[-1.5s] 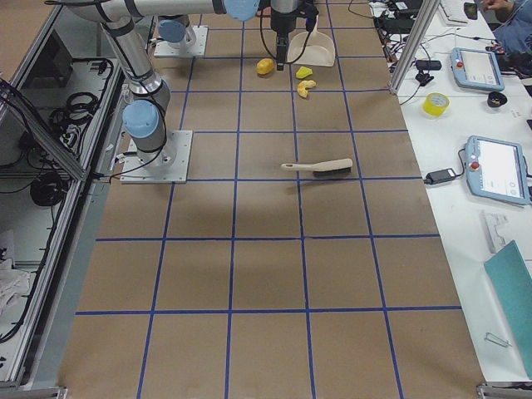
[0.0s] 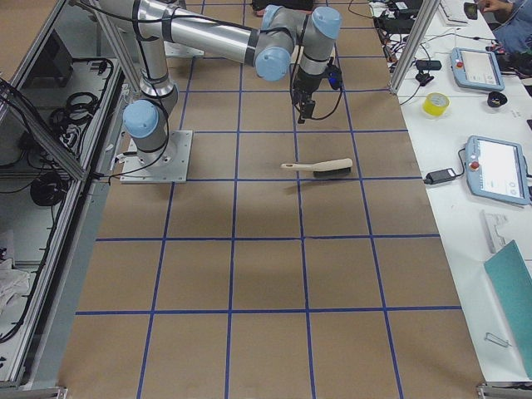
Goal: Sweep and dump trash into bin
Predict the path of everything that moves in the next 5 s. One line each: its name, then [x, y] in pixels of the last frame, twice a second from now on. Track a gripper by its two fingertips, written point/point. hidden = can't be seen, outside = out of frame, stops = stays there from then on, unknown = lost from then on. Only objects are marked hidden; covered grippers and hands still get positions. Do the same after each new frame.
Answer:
beige hand brush with black bristles: [321, 167] [321, 167] [321, 167] [321, 167] [321, 166] [322, 165] [325, 153] [324, 139] [320, 123] [316, 107] [313, 98]
robot's right gripper: [295, 105]/[300, 122] [290, 139]/[297, 157] [284, 149]/[291, 167] [284, 154]/[290, 171] [287, 160]/[292, 173] [289, 165]/[291, 170] [292, 156]/[293, 162] [296, 124]/[297, 128] [293, 115]/[294, 119] [285, 99]/[285, 103] [275, 87]/[275, 91]

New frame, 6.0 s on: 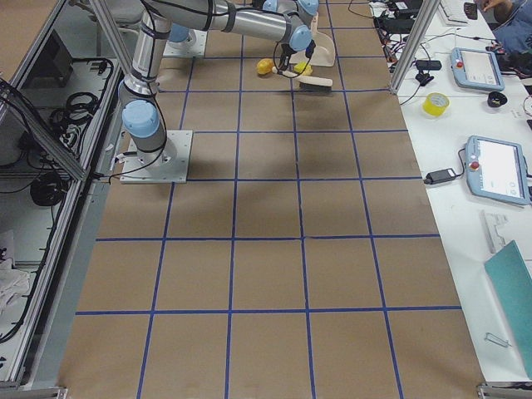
robot's left gripper: outside/[294, 0] outside outside outside outside outside outside [319, 1]/[306, 6] [325, 13]/[308, 16] [323, 20]/[307, 21] [321, 24]/[307, 25]

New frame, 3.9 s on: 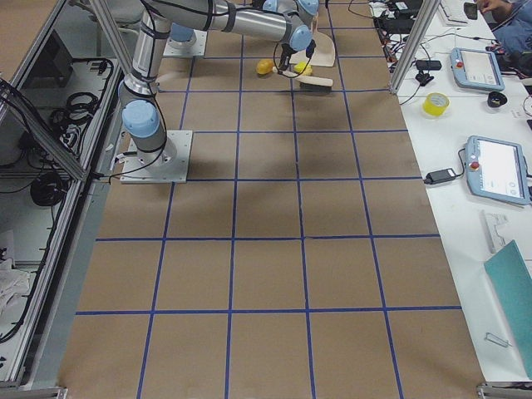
beige hand brush with black bristles: [306, 81] [306, 81] [306, 81] [307, 79] [308, 76] [313, 65] [316, 54] [316, 47] [314, 44] [302, 62] [291, 80]
yellow sponge piece: [303, 69] [303, 69] [303, 69] [304, 66] [308, 60] hidden hidden hidden [307, 50] stops
curved croissant piece: hidden hidden hidden hidden [313, 70] [312, 64] [311, 59] stops
robot's left gripper: [324, 11]/[308, 14] [324, 20]/[307, 21] [322, 24]/[306, 24] [316, 27]/[310, 28] stops
robot's right gripper: [280, 71]/[279, 74] [279, 71]/[279, 74] [279, 71]/[279, 74] [278, 70]/[277, 74] [278, 65]/[277, 69] [284, 55]/[283, 59] [286, 39]/[285, 44] [287, 29]/[286, 33] [284, 32]/[283, 37] [290, 55]/[289, 60] [262, 66]/[261, 71]

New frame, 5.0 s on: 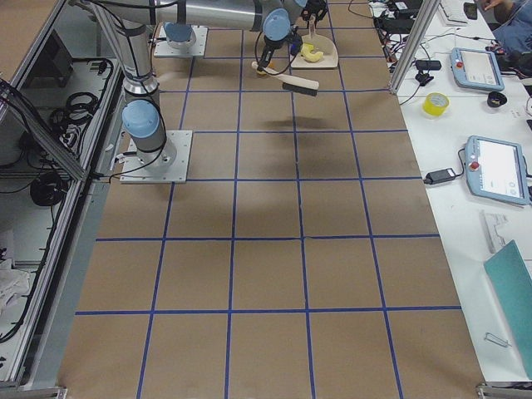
beige hand brush with black bristles: [290, 81] [275, 78] [261, 75] [257, 74] [254, 73] [262, 65] [272, 56] [280, 53] [300, 68] [320, 95] [329, 130]
beige dustpan: [314, 50] [303, 48] [291, 46] [283, 48] [276, 50] [276, 50] [275, 50] [275, 50] [275, 49] stops
orange-yellow toy potato: [265, 67] [265, 67] [265, 67] [265, 67] [265, 66] [264, 58] [266, 56] [267, 56] [267, 56] [267, 56] hidden
yellow sponge piece: [308, 49] [297, 46] [287, 43] [280, 45] [273, 47] [272, 47] [273, 45] [275, 46] [275, 46] [274, 46] hidden
curved croissant piece: [313, 57] [302, 54] [291, 52] [283, 55] [276, 57] [276, 57] [282, 52] hidden hidden hidden hidden
robot's left gripper: [314, 30]/[307, 30] [309, 26]/[303, 26] [297, 24]/[291, 23] [285, 26]/[278, 25] stops
robot's right gripper: [260, 67]/[259, 71] [238, 64]/[237, 68] [231, 62]/[230, 65] [224, 61]/[223, 65] [224, 62]/[223, 65] [234, 55]/[232, 59] [244, 43]/[242, 47] [248, 45]/[247, 49] [264, 53]/[263, 57] [287, 84]/[287, 89] [296, 121]/[296, 126]

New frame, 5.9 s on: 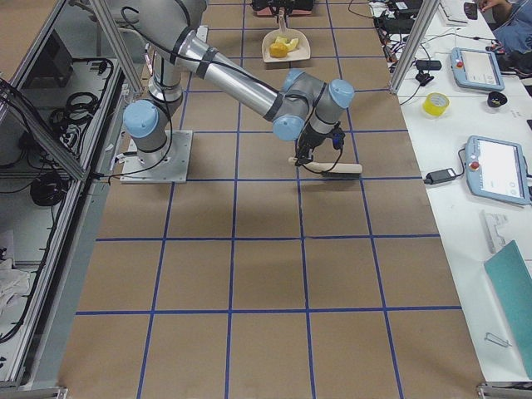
beige dustpan: [286, 43] [289, 33] [292, 24] hidden hidden hidden hidden hidden hidden hidden hidden
orange-yellow toy potato: [278, 50] [281, 40] [283, 31] hidden hidden hidden hidden hidden hidden hidden hidden
yellow sponge piece: [282, 41] [284, 32] [286, 23] hidden hidden hidden hidden hidden hidden hidden hidden
curved croissant piece: [291, 45] [293, 35] [294, 25] hidden hidden hidden hidden hidden hidden hidden hidden
robot's left gripper: [284, 25]/[278, 25] [284, 18]/[278, 19] [284, 8]/[278, 9] outside outside outside outside outside outside outside outside
robot's right gripper: [296, 160]/[297, 166] [295, 164]/[295, 169] [301, 157]/[303, 172] [309, 128]/[312, 146] [303, 82]/[305, 98] [294, 48]/[294, 64] [289, 40]/[289, 56] stops

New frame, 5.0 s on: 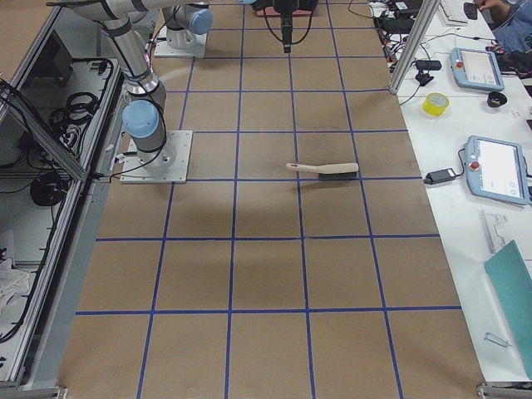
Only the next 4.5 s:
robot's left gripper: outside outside outside outside outside outside outside outside outside [313, 9]/[307, 10]

